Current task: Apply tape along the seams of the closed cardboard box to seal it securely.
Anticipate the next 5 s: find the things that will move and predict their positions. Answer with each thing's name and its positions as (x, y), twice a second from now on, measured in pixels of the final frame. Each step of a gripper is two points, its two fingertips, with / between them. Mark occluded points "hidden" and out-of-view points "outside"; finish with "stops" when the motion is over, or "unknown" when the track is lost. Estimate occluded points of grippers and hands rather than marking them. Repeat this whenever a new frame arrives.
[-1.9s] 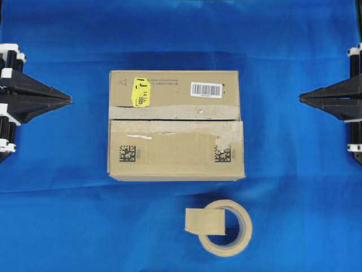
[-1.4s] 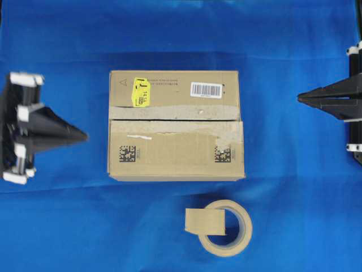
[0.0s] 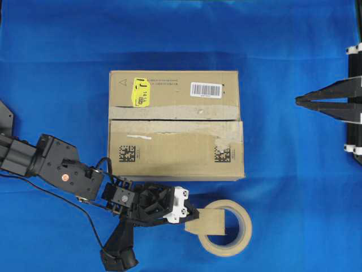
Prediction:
piece of tan tape: (205, 222) (205, 222) (208, 222) (207, 224) (207, 171) (192, 121) (188, 115) (183, 118) (181, 117) stops
robot's left gripper: (202, 223)/(185, 225) (204, 224)/(189, 225) (197, 224)/(195, 224) (198, 230)/(197, 230) (206, 177)/(205, 177) (187, 110)/(186, 111) (184, 114)/(183, 115) (173, 119)/(171, 120) (167, 120)/(166, 121) stops
robot's right gripper: (310, 108)/(309, 102) (307, 109)/(307, 103) (305, 110)/(305, 104) (304, 111)/(304, 105) (303, 111)/(303, 105) (298, 113)/(298, 107) (296, 113)/(295, 108) (290, 115)/(290, 110) (261, 115)/(260, 109) (210, 127)/(209, 98) (203, 120)/(204, 93)

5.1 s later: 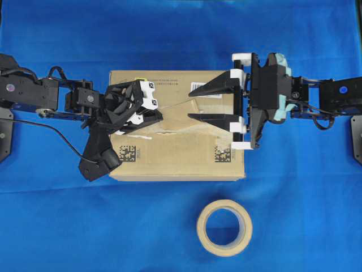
robot's left gripper: (167, 122)/(165, 123) (167, 122)/(165, 123) (167, 121)/(165, 122) (171, 117)/(154, 127) (170, 117)/(150, 128) (167, 117)/(147, 128) (163, 112)/(145, 126) (170, 105)/(169, 110) (178, 114)/(178, 116) (183, 115)/(183, 117) (173, 118)/(173, 120)
robot's right gripper: (202, 120)/(203, 93) (189, 123)/(190, 103) (188, 125)/(190, 110) (188, 125)/(190, 109) (189, 125)/(190, 110) (189, 125)/(190, 110) (189, 125)/(191, 110) (190, 124)/(192, 109) (190, 110)/(191, 106) (185, 109)/(186, 105) (190, 114)/(190, 110)

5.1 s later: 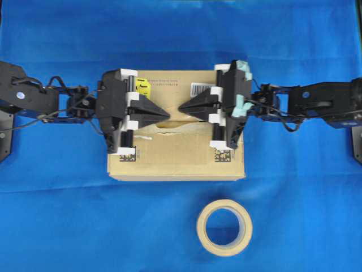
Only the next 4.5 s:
robot's left gripper: (166, 118)/(166, 120) (164, 117)/(164, 119) (180, 138)/(180, 141) (175, 138)/(174, 140) (161, 126)/(161, 129) (145, 125)/(145, 127) (117, 114)/(117, 117) (70, 112)/(70, 114) (64, 117)/(63, 120) (64, 118)/(63, 120)
robot's right gripper: (195, 115)/(195, 111) (203, 117)/(203, 113) (184, 120)/(185, 115) (184, 126)/(185, 122) (197, 131)/(198, 127) (213, 136)/(214, 132) (248, 126)/(248, 120) (308, 122)/(307, 117) (309, 126)/(309, 121) (309, 126)/(308, 121)

